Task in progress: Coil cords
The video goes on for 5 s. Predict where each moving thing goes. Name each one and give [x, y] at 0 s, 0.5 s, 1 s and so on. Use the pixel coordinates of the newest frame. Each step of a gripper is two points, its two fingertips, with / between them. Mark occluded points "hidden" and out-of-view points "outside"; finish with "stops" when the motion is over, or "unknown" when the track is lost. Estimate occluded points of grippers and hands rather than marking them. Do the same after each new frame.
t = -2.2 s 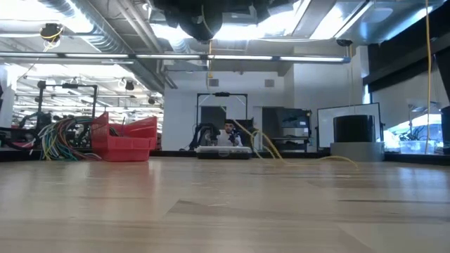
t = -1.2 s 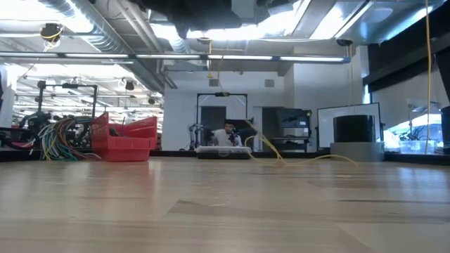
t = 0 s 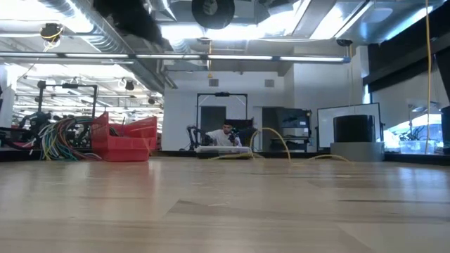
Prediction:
black spool: [213, 8] [213, 8] [214, 9] [214, 6] [221, 1] [218, 13] [211, 29] [207, 37] [204, 30] [203, 15] [204, 1]
yellow cord: [250, 142] [250, 132] [247, 128] [246, 130] [221, 140] [221, 136] [230, 129] [239, 125] [246, 125] stops
robot's left gripper: [163, 43]/[162, 37] [200, 38]/[199, 33] [231, 65]/[232, 65] [230, 72]/[230, 72] [189, 51]/[189, 51] [177, 9]/[177, 8] outside [222, 21]/[222, 20] [228, 24]/[228, 23] stops
robot's right gripper: outside outside outside outside outside outside [203, 25]/[203, 25] [201, 25]/[201, 25] [199, 16]/[199, 16] outside outside

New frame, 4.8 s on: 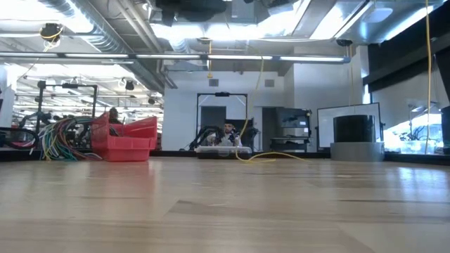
black spool: [204, 1] hidden hidden hidden hidden [249, 1] [244, 0] [242, 25] [229, 45] [219, 43] [214, 26]
yellow cord: [246, 124] [243, 122] [231, 125] [219, 132] [221, 132] [221, 131] [215, 132] [210, 131] [218, 130] [234, 128] [244, 127]
robot's left gripper: [229, 22]/[229, 21] [228, 23]/[229, 23] [228, 24]/[228, 24] [227, 28]/[227, 28] [216, 32]/[216, 32] [211, 38]/[211, 38] [196, 35]/[196, 35] [183, 26]/[183, 26] outside outside [232, 19]/[232, 19]
robot's right gripper: outside outside outside outside outside outside outside [239, 5]/[239, 5] [215, 34]/[216, 34] [213, 30]/[213, 30] [210, 20]/[210, 21]

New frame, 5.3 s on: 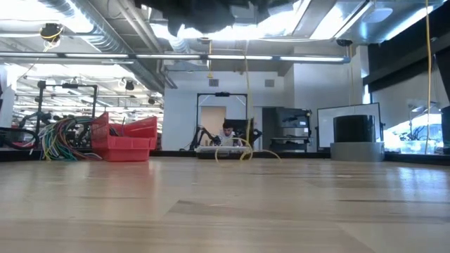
black spool: [212, 12] hidden hidden hidden hidden hidden hidden hidden hidden hidden [243, 7]
yellow cord: [248, 126] [256, 121] [281, 115] [257, 124] [245, 129] [249, 129] [251, 128] [248, 126] [218, 117] [191, 115] [176, 118]
robot's left gripper: [234, 24]/[234, 24] [234, 21]/[234, 21] [227, 49]/[227, 49] [224, 52]/[226, 51] [246, 24]/[249, 17] [268, 47]/[273, 40] [287, 55]/[292, 47] [290, 59]/[291, 57] [217, 62]/[217, 62] [182, 38]/[182, 38] [178, 44]/[178, 44]

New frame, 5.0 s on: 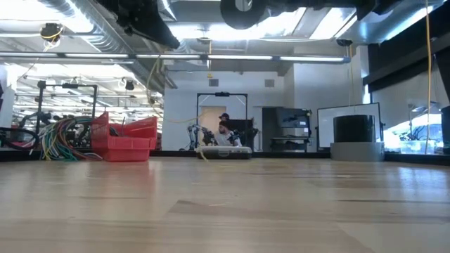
black spool: [243, 7] [227, 40] [213, 59] [203, 53] [202, 33] [203, 14] hidden hidden hidden [240, 15] [234, 4]
yellow cord: [176, 118] [193, 111] [211, 111] [219, 121] [221, 127] [233, 121] [236, 114] [236, 114] [226, 113] [211, 101] [188, 110]
robot's left gripper: [178, 44]/[178, 44] [181, 11]/[181, 11] [199, 12]/[199, 11] [217, 33]/[217, 33] [227, 56]/[227, 56] [228, 55]/[228, 55] [229, 56]/[229, 56] [227, 58]/[228, 58] [221, 57]/[221, 56] [197, 27]/[197, 27] [180, 47]/[180, 47]
robot's right gripper: outside [230, 32]/[230, 32] [205, 46]/[206, 46] [201, 41]/[201, 41] [197, 24]/[198, 24] outside outside outside outside outside outside

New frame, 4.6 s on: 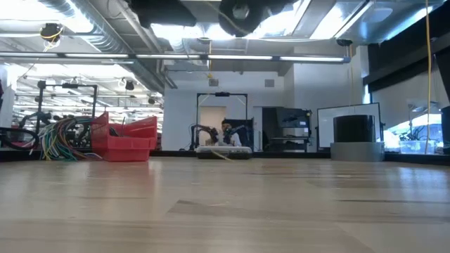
black spool: [240, 15] [232, 1] [225, 49] [209, 47] [199, 34] hidden hidden [243, 0] [224, 27] [206, 40] [199, 21]
yellow cord: [208, 98] [183, 112] [185, 109] [208, 99] [225, 94] [231, 97] [223, 87] [205, 82] [207, 85] [218, 84] [226, 79]
robot's left gripper: [194, 22]/[195, 21] [179, 48]/[179, 48] [187, 22]/[187, 21] [209, 31]/[209, 30] [220, 36]/[220, 36] [223, 49]/[224, 49] [223, 52]/[223, 52] [199, 43]/[199, 43] [186, 6]/[186, 6] [208, 17]/[208, 17] [225, 23]/[225, 23]
robot's right gripper: [240, 4]/[240, 4] outside [227, 37]/[227, 37] [210, 43]/[210, 43] [203, 25]/[203, 25] outside outside outside [230, 25]/[230, 25] [211, 29]/[211, 29] [205, 11]/[205, 11]

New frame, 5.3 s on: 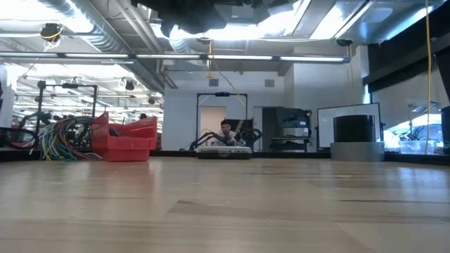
black spool: [197, 11] hidden hidden hidden hidden [224, 7] hidden hidden hidden hidden hidden
yellow cord: [226, 80] [239, 70] [239, 70] [239, 70] [239, 70] [236, 88] [274, 81] [257, 83] [253, 82] [245, 84] [226, 89]
robot's left gripper: [225, 29]/[226, 29] [224, 33]/[224, 32] [218, 49]/[218, 49] [216, 51]/[216, 51] [204, 67]/[204, 67] [192, 53]/[195, 50] [228, 45]/[233, 42] [254, 61]/[258, 57] [248, 61]/[251, 57] [250, 58]/[251, 57] [226, 105]/[226, 105]

